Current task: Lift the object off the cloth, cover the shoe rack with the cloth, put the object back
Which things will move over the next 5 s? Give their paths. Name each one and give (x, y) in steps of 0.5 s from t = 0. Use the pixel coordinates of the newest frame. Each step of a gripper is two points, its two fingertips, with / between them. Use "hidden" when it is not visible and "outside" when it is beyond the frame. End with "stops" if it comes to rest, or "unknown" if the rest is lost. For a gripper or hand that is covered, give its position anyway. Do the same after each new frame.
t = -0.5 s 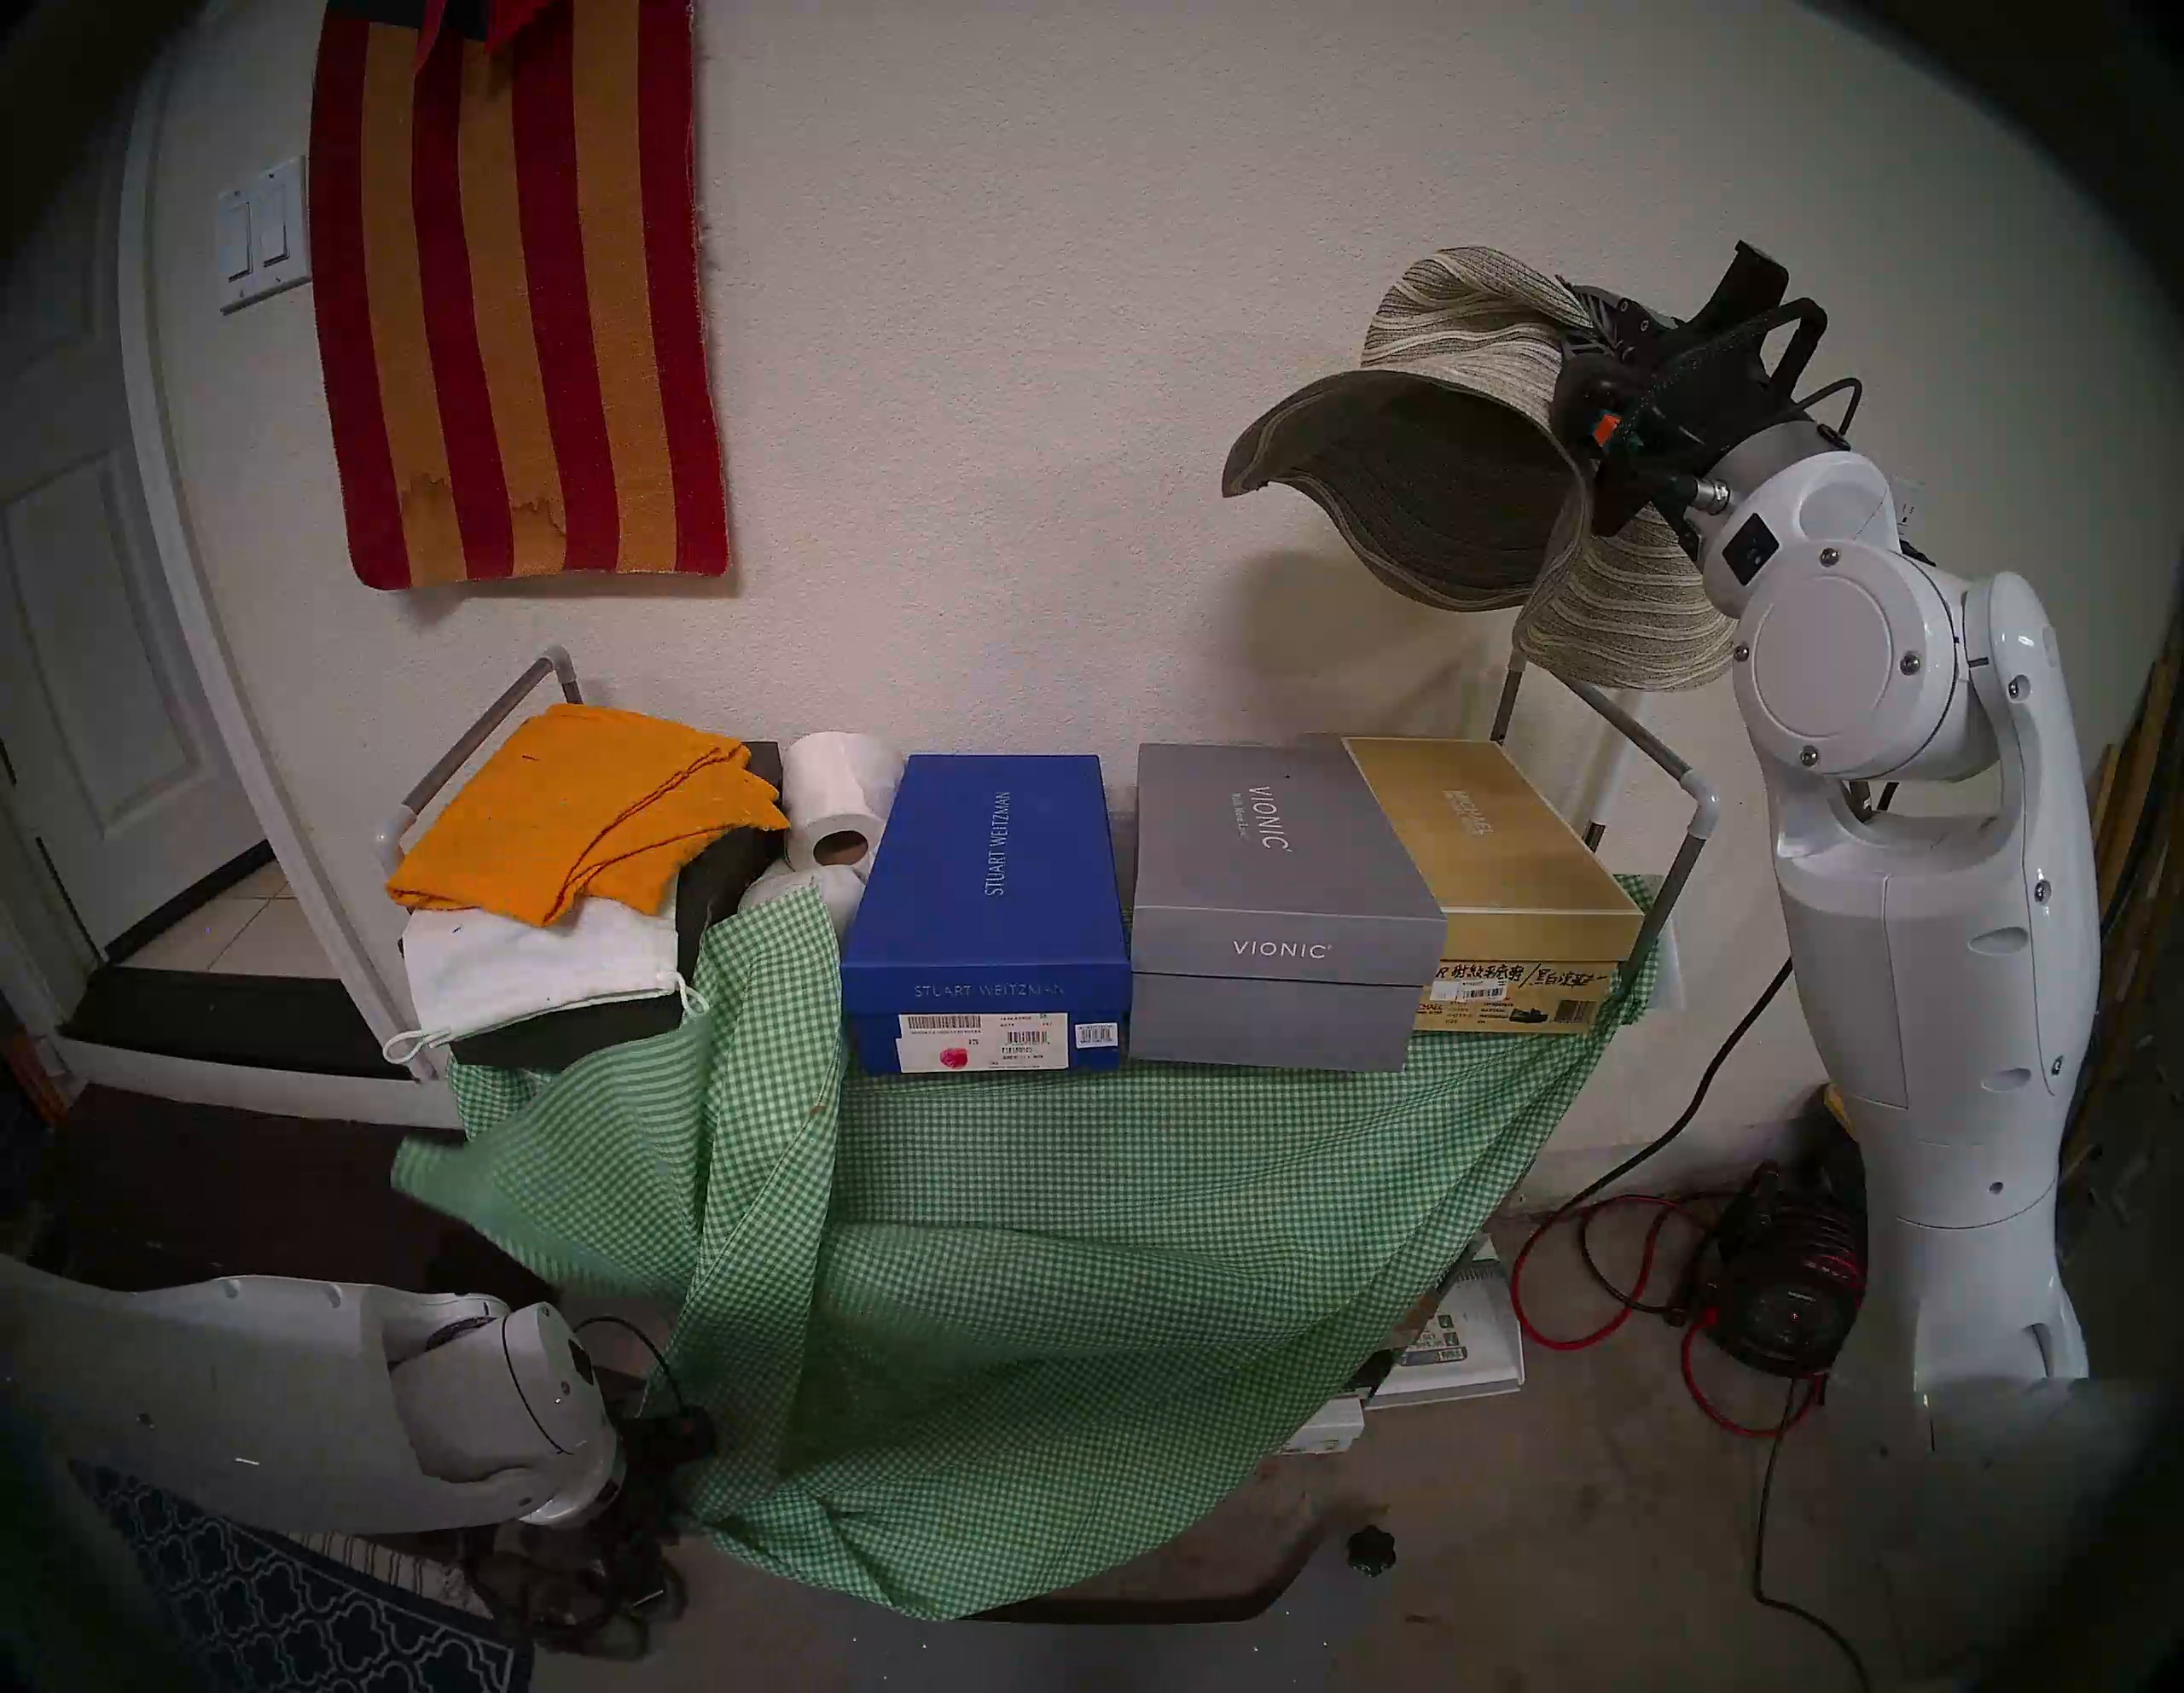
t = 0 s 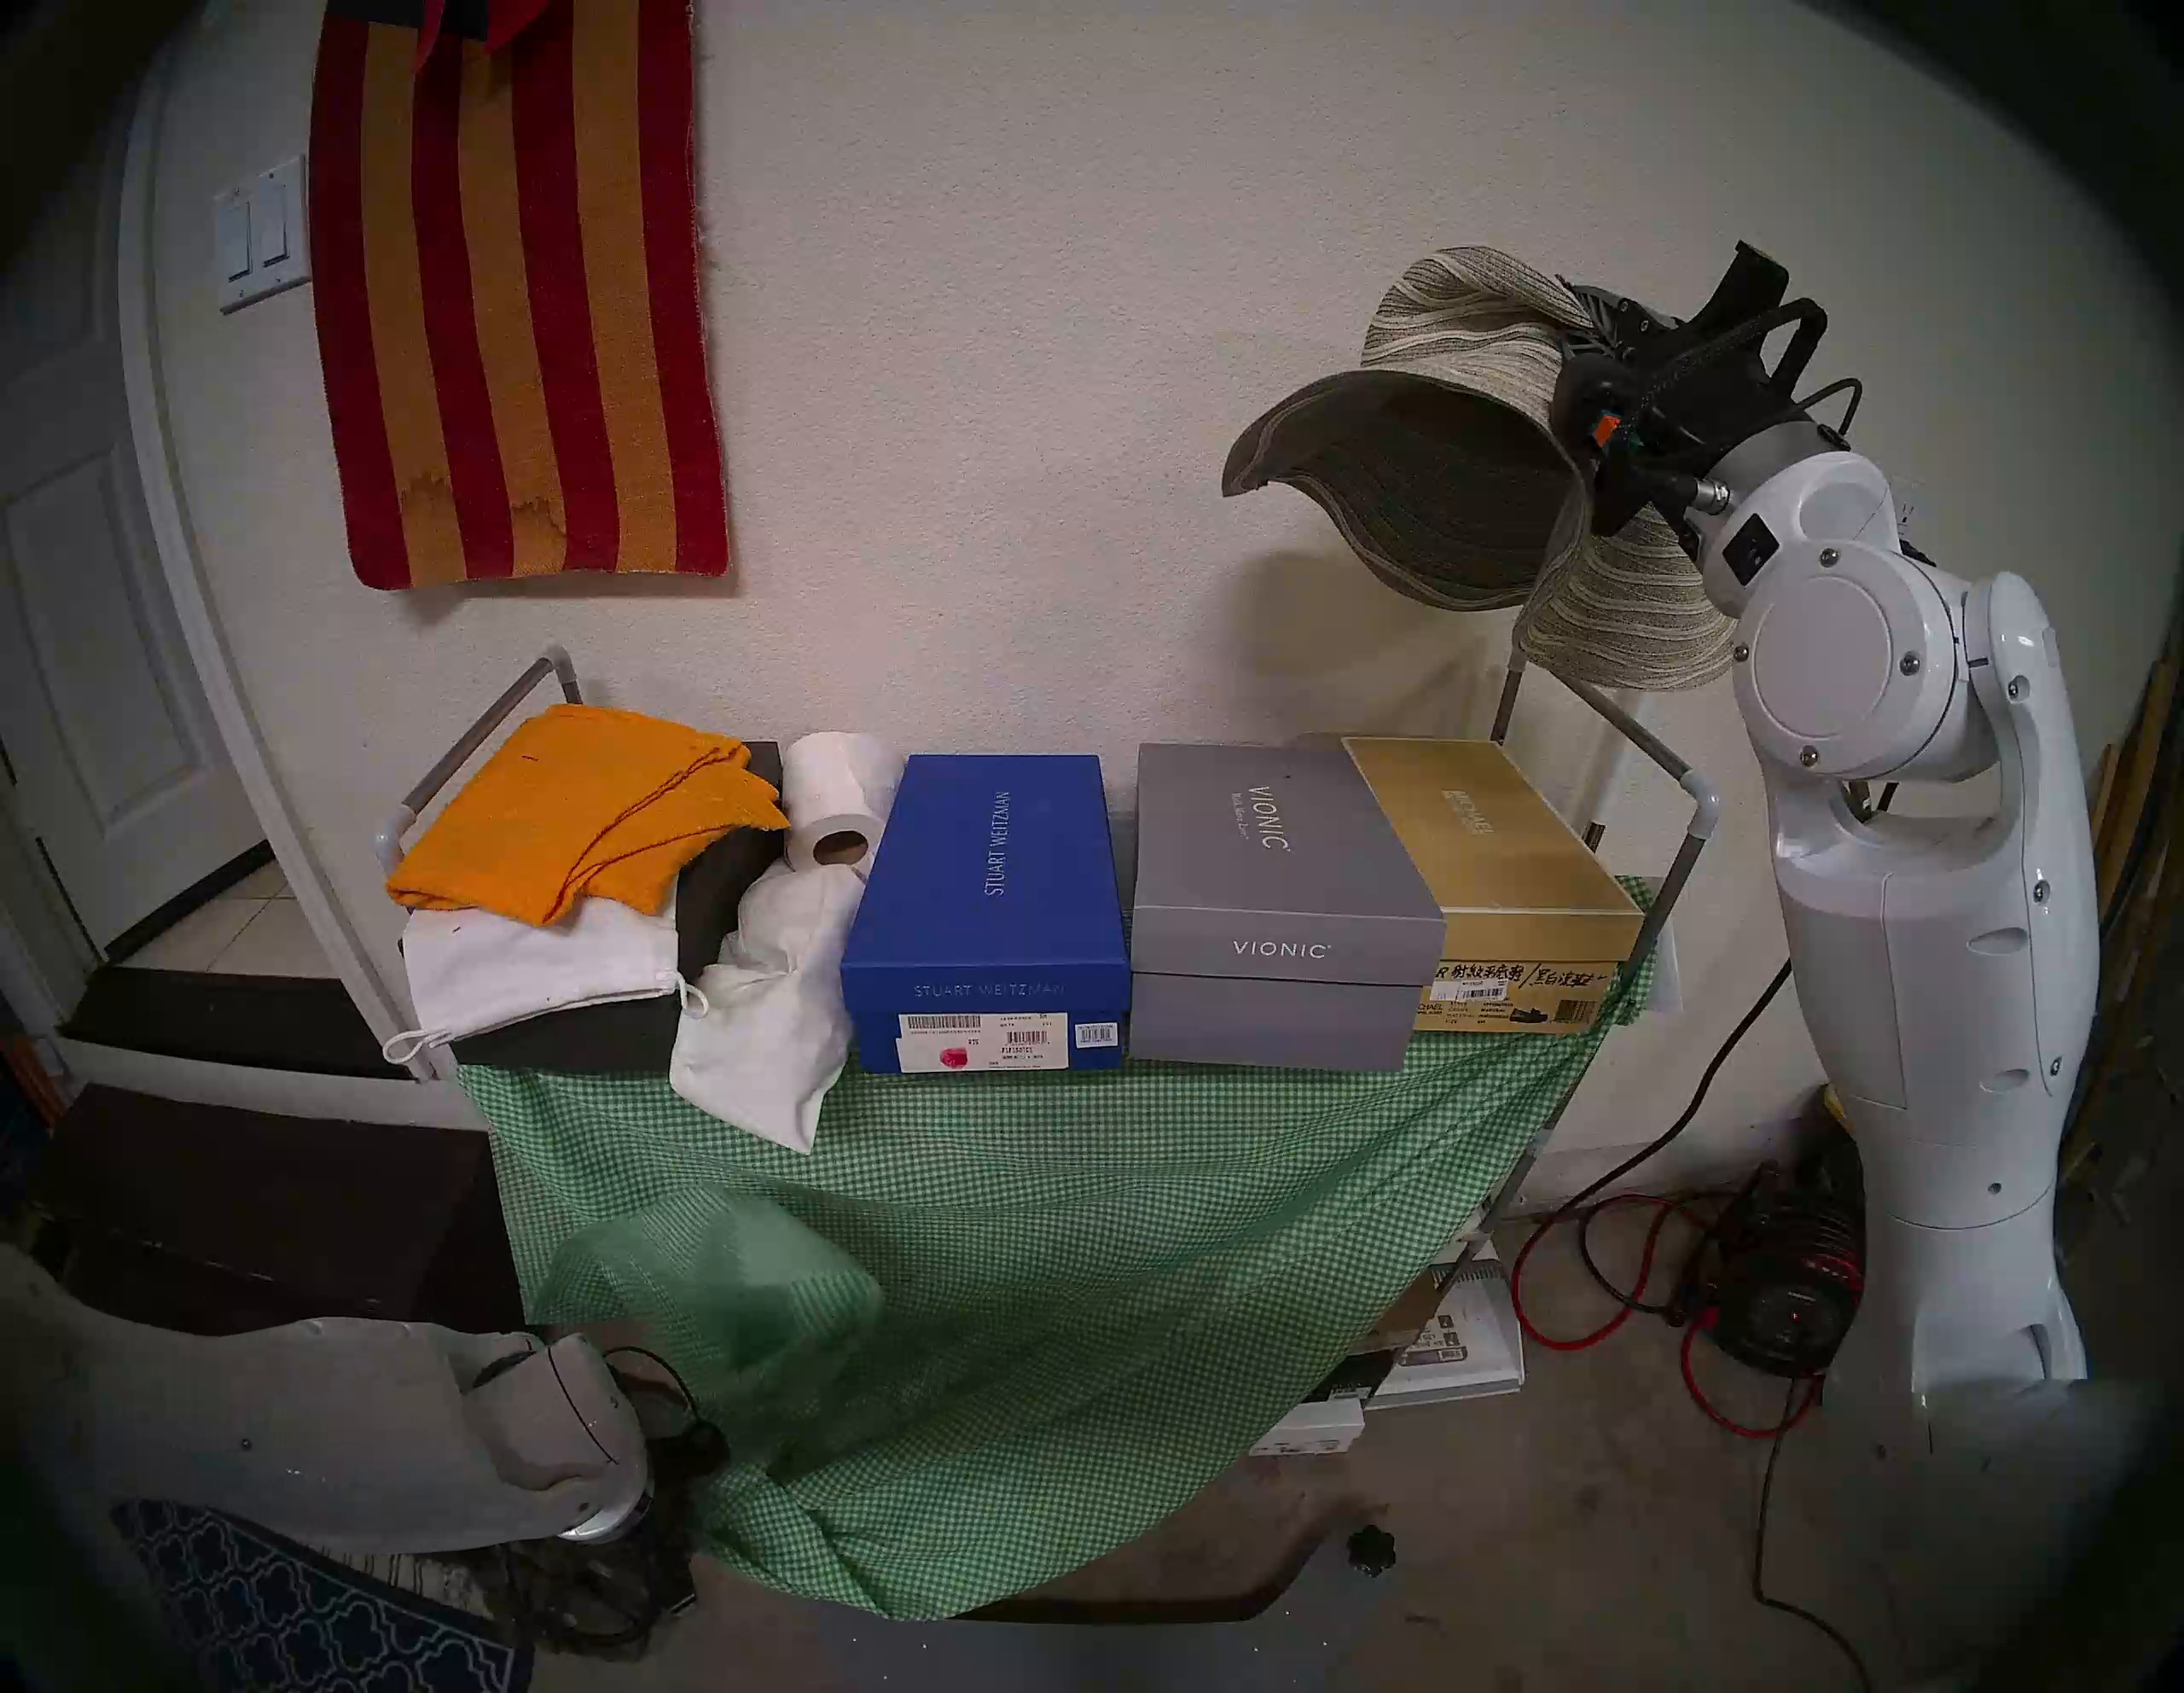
striped sun hat: (1481, 464) (1481, 464) (1481, 464) (1481, 464) (1409, 503) (1292, 572) (1223, 638) (1176, 655) (1149, 695) (1149, 711) (1157, 649)
green checkered cloth: (1024, 1287) (1040, 1273) (1056, 1260) stops
robot's left gripper: (693, 1555)/(695, 1558) (679, 1583)/(705, 1610) (604, 1625)/(677, 1668) (472, 1502)/(548, 1505) (490, 1393)/(559, 1358) (507, 1396)/(570, 1353) (515, 1395)/(575, 1350) (528, 1403)/(587, 1361) (506, 1409)/(561, 1367) (445, 1336)/(504, 1305) (349, 1199)/(415, 1180)
robot's right gripper: (1589, 286)/(1587, 291) (1590, 286)/(1587, 291) (1590, 286)/(1588, 291) (1590, 287)/(1588, 291) (1578, 298)/(1575, 302) (1349, 387)/(1347, 392) (1285, 479)/(1283, 484) (1193, 529)/(1192, 533) (1099, 626)/(1099, 629) (1138, 649)/(1137, 652) (1151, 635)/(1146, 653)

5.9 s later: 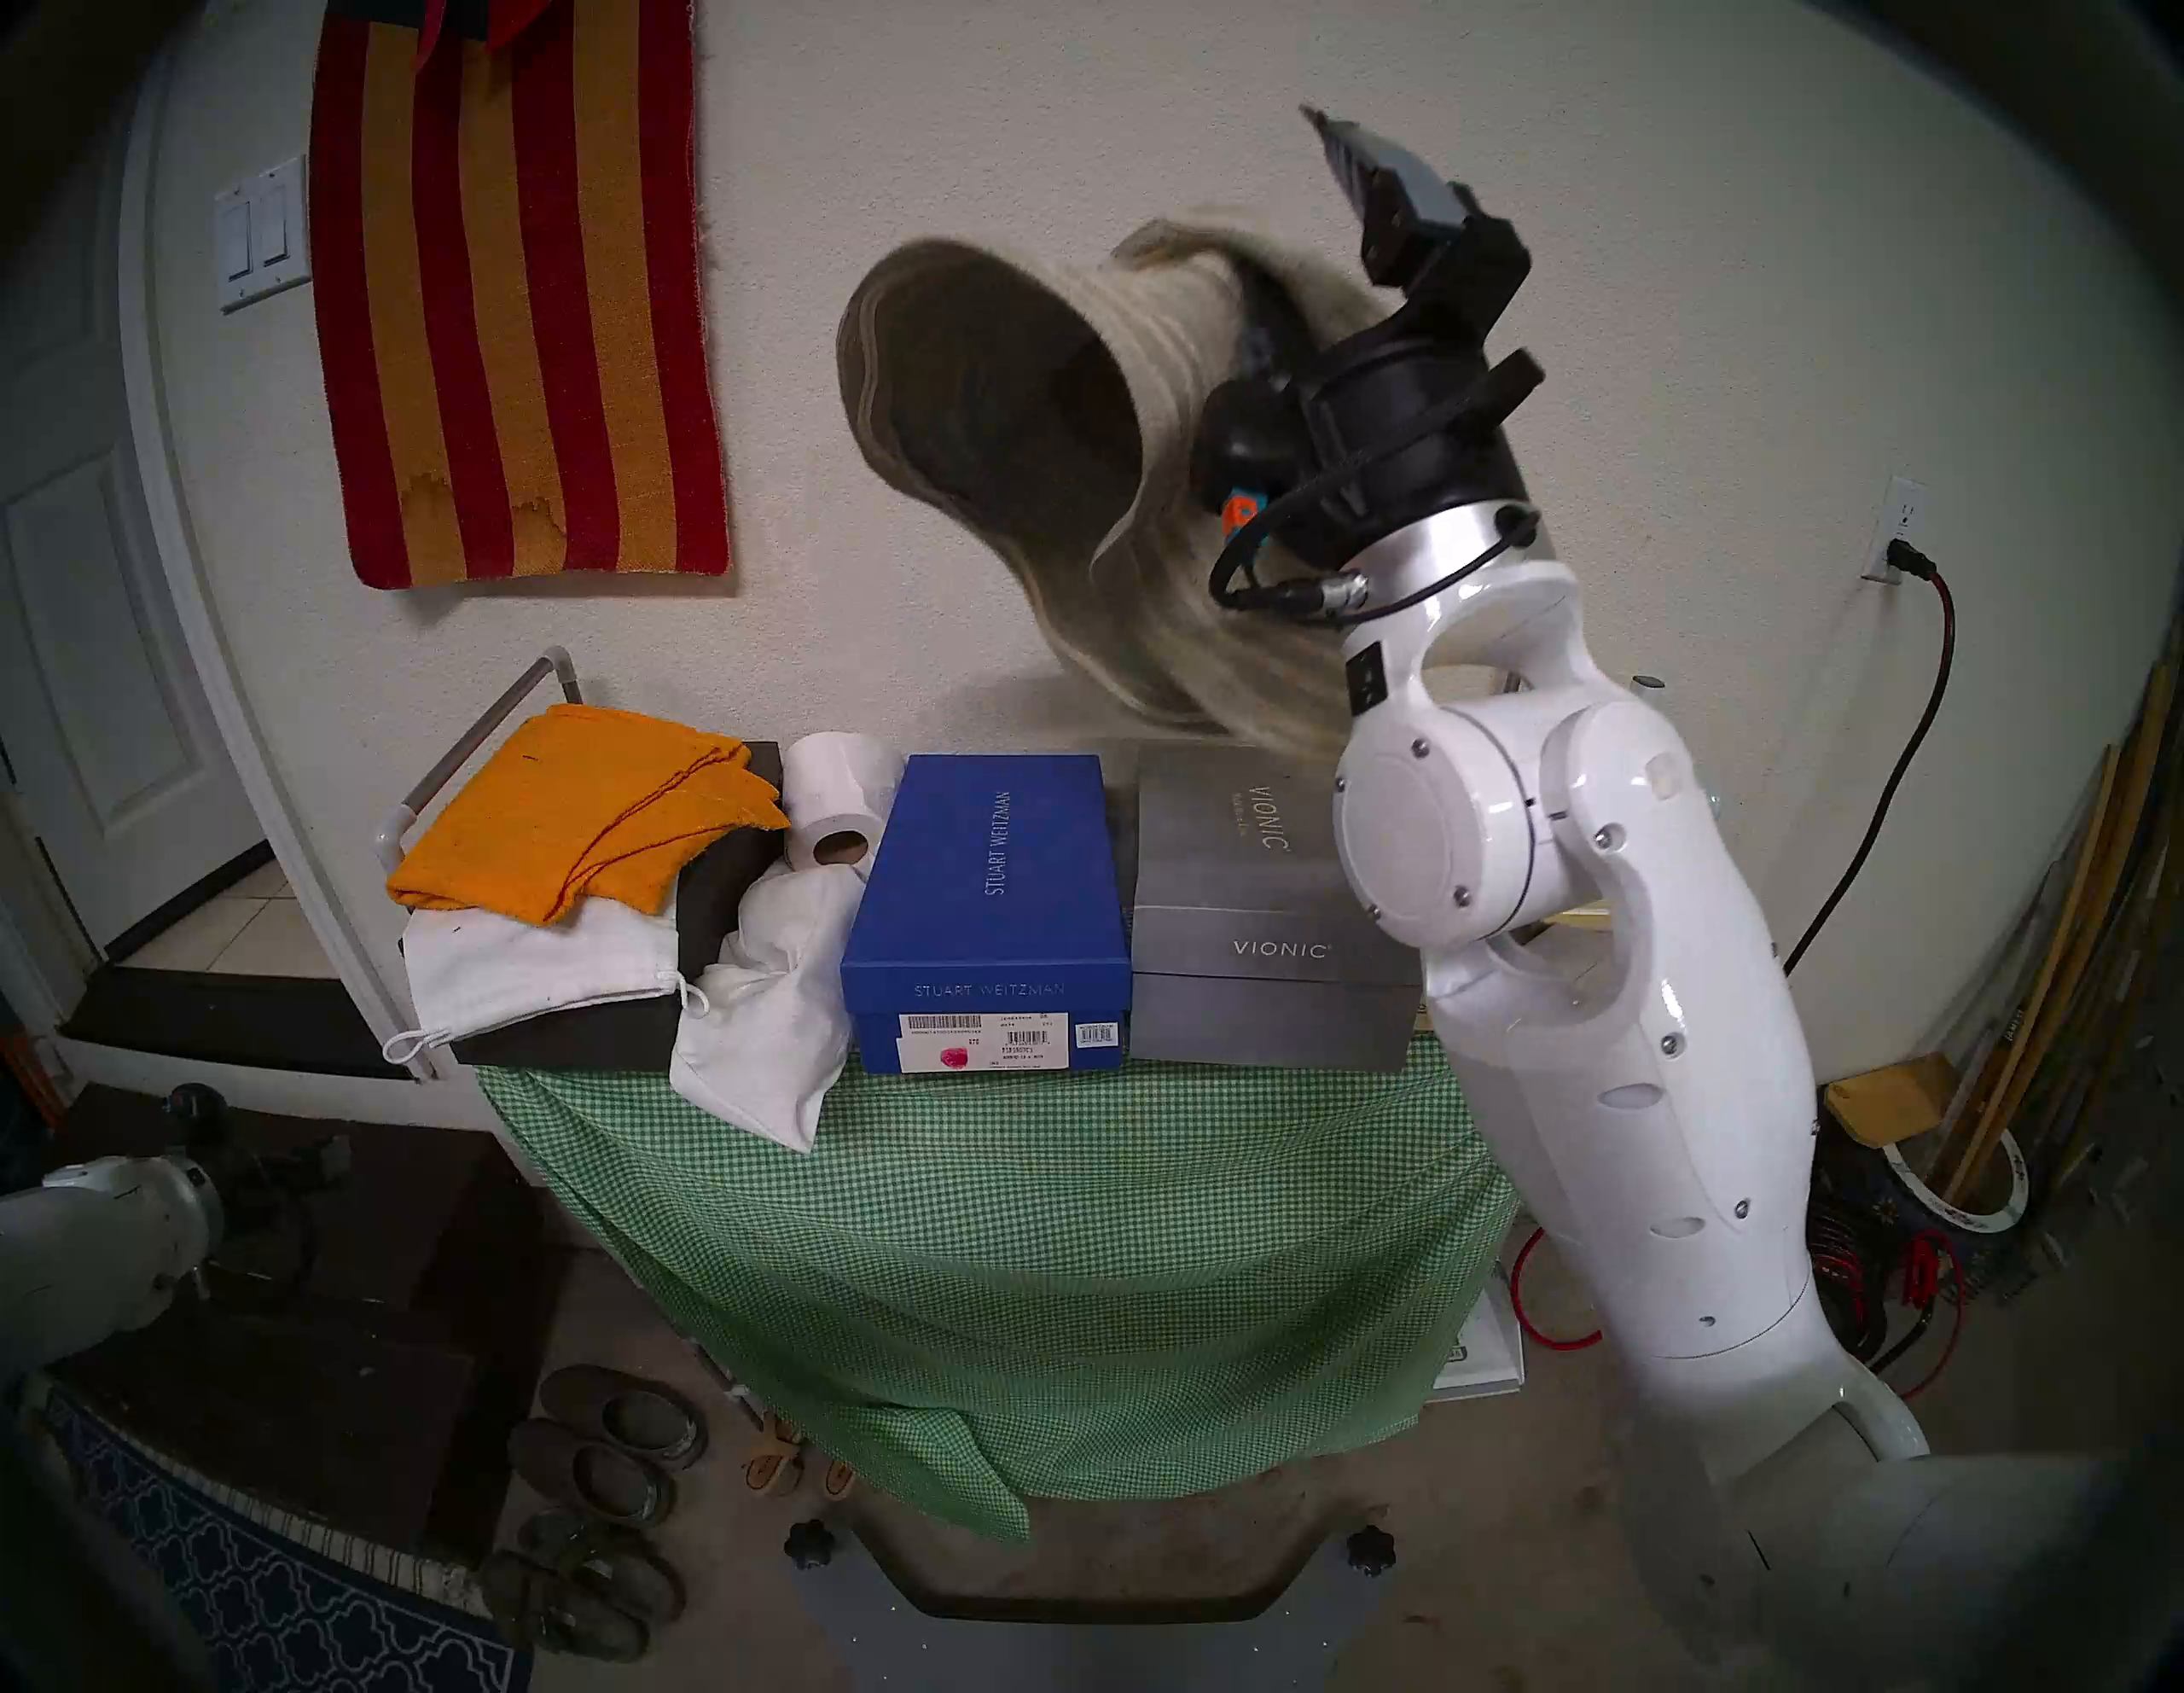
striped sun hat: (1167, 478) (1173, 510) (1179, 543) (1130, 625) (1109, 625) (1130, 595) (1125, 596) (1114, 645) (1145, 686) (1166, 713) (1187, 739)
robot's left gripper: (275, 1140)/(344, 1128) (256, 1128)/(325, 1116) (266, 1149)/(338, 1136) (253, 1188)/(324, 1172) (252, 1189)/(323, 1168) (245, 1197)/(315, 1171) (233, 1202)/(301, 1173) (212, 1214)/(269, 1183) (207, 1206)/(263, 1169) (209, 1189)/(269, 1148) (208, 1176)/(269, 1133)
robot's right gripper: (1351, 110)/(1270, 236) (1399, 71)/(1395, 76) (1259, 277)/(1258, 283) (1117, 437)/(1118, 441) (1077, 436)/(1079, 441) (1103, 390)/(1106, 394) (1069, 396)/(1071, 401) (1026, 504)/(1029, 509) (1100, 541)/(1103, 545) (1094, 397)/(1167, 508) outside/(1306, 71)

